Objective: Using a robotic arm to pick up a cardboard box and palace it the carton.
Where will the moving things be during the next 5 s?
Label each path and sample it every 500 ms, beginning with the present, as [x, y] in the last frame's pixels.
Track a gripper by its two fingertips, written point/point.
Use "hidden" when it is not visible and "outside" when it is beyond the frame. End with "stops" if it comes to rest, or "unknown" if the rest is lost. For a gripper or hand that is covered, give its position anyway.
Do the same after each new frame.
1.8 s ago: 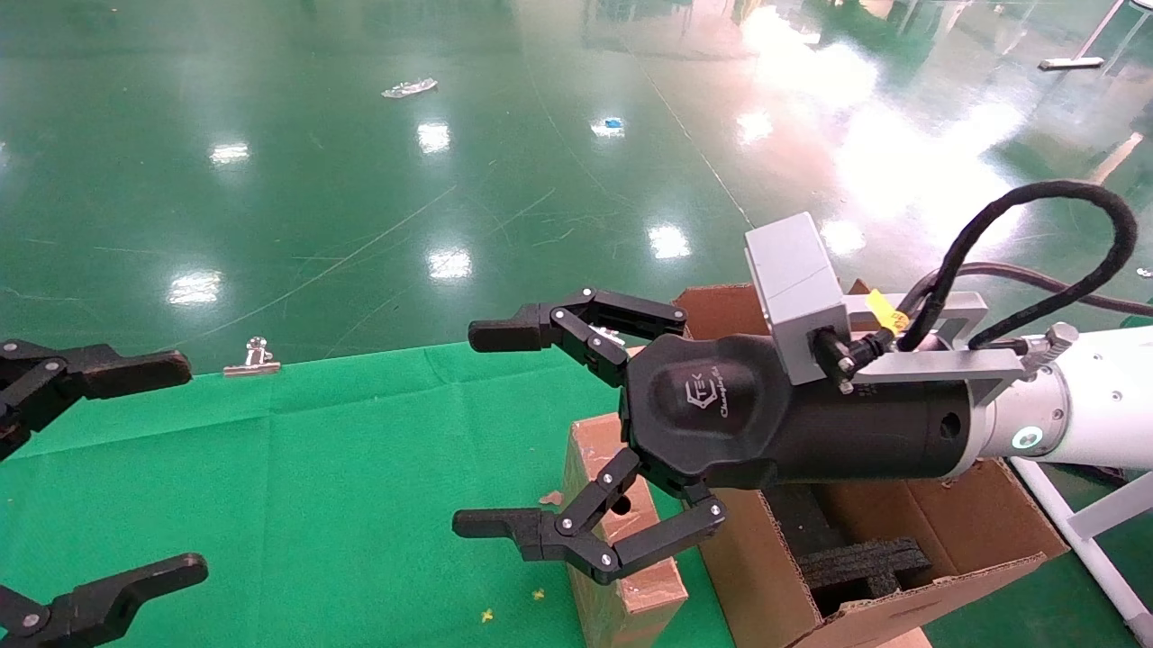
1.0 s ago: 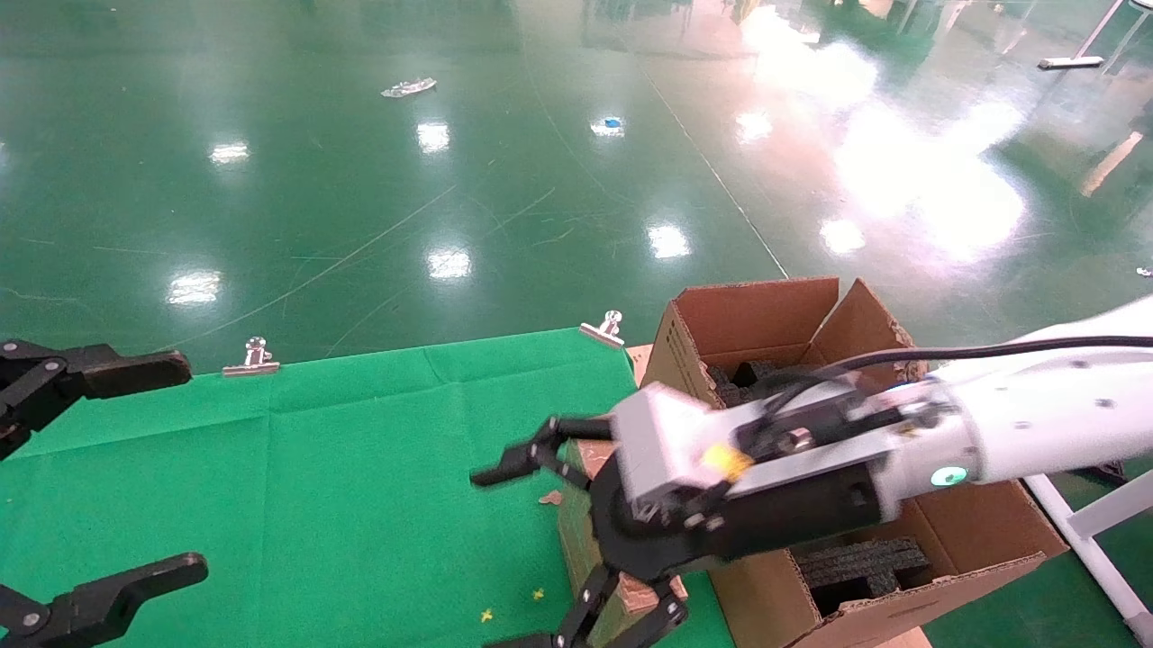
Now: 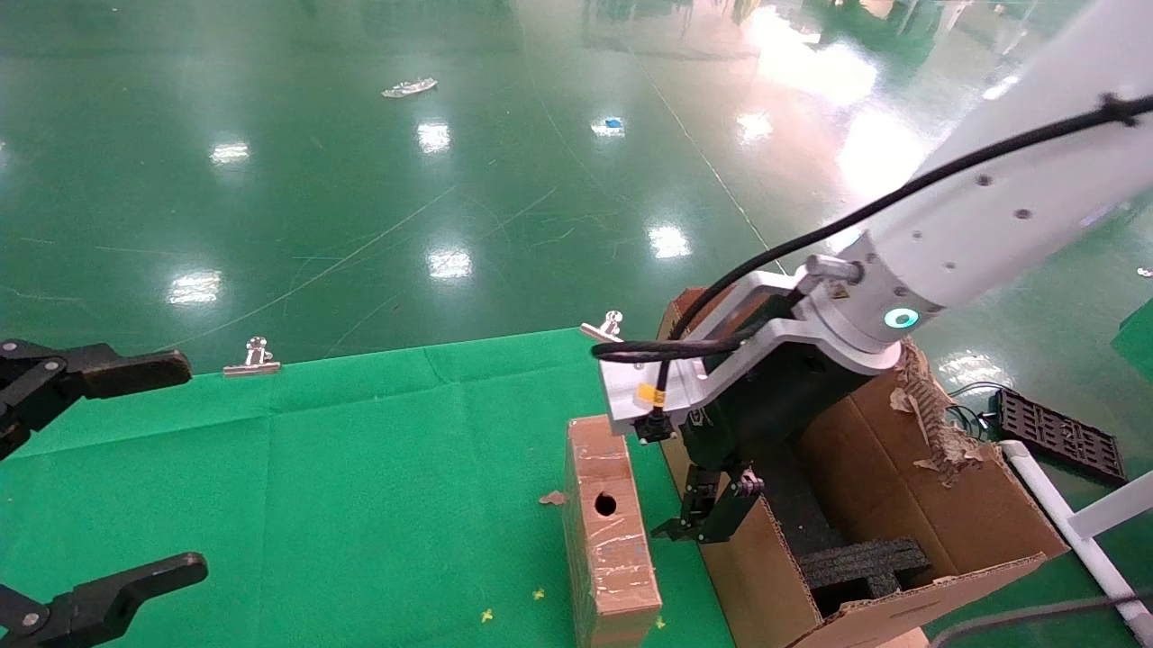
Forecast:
small brown cardboard box: [609, 545] [613, 543] [616, 543] [613, 544] [616, 541] [634, 535] [630, 504] [626, 474] [727, 222] [900, 300] [923, 383]
robot's left gripper: outside/[41, 455] outside/[41, 455] outside/[41, 455] outside/[41, 455] outside/[41, 455] outside/[42, 456] [64, 638]/[57, 464] [91, 586]/[85, 491] [100, 547]/[98, 522] stops
robot's right gripper: [643, 540]/[618, 450] [641, 548]/[618, 460] [628, 554]/[644, 473] [604, 570]/[644, 510] [589, 573]/[632, 518] [620, 578]/[657, 519] [634, 568]/[661, 519] [631, 488]/[642, 463] [721, 239]/[731, 228] [897, 296]/[910, 290] [915, 394]/[928, 391]

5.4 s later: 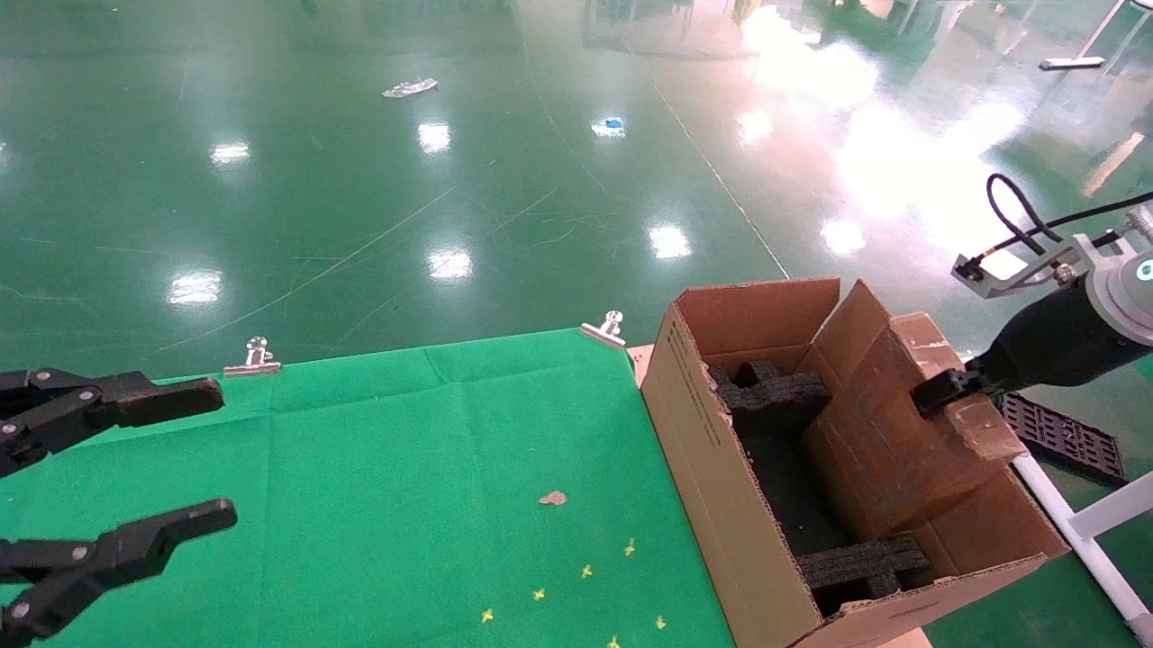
small brown cardboard box: [910, 430] [896, 450] [876, 469] [861, 481] [866, 478] [835, 490] stops
robot's left gripper: [95, 574]/[90, 500] [70, 628]/[63, 468] outside/[44, 457] stops
robot's right gripper: [919, 416]/[933, 413] [907, 442]/[920, 438] [871, 471]/[881, 467] [859, 481]/[868, 477] [868, 476]/[885, 468] [851, 430]/[886, 413] [842, 259]/[891, 230] [791, 196]/[841, 160] [658, 247]/[696, 203] [562, 309]/[591, 247] [500, 409]/[518, 310]

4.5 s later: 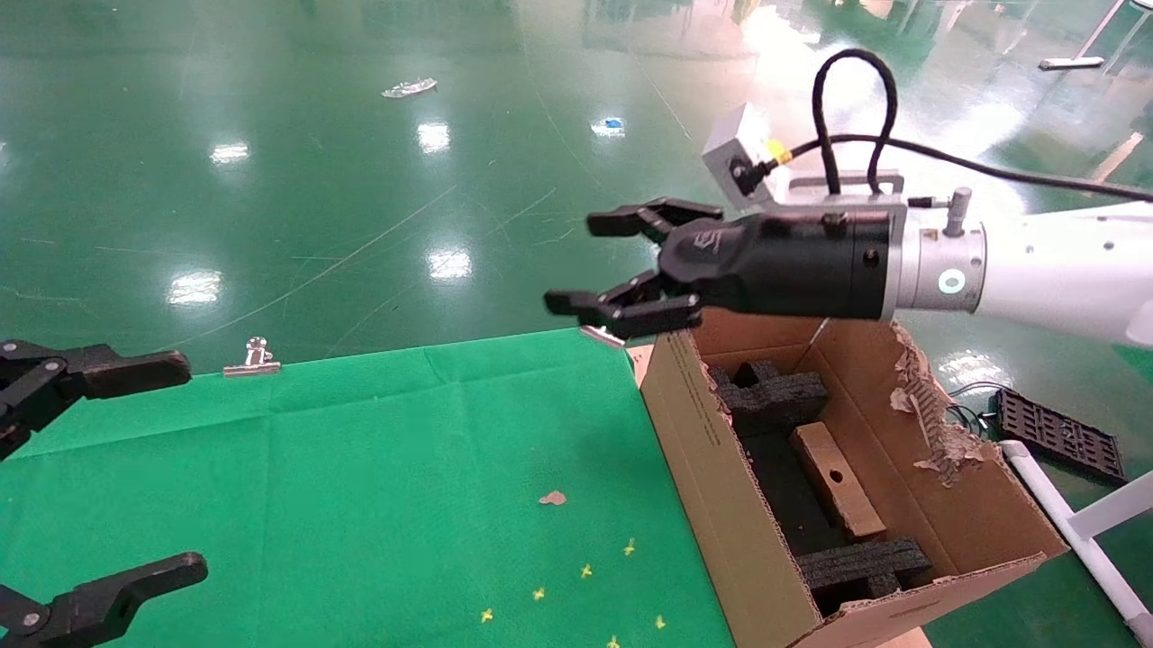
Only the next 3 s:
robot's right gripper: [562, 309]/[591, 247] [500, 409]/[518, 310] [479, 542]/[483, 388] [480, 535]/[485, 384] [481, 527]/[486, 380] stops

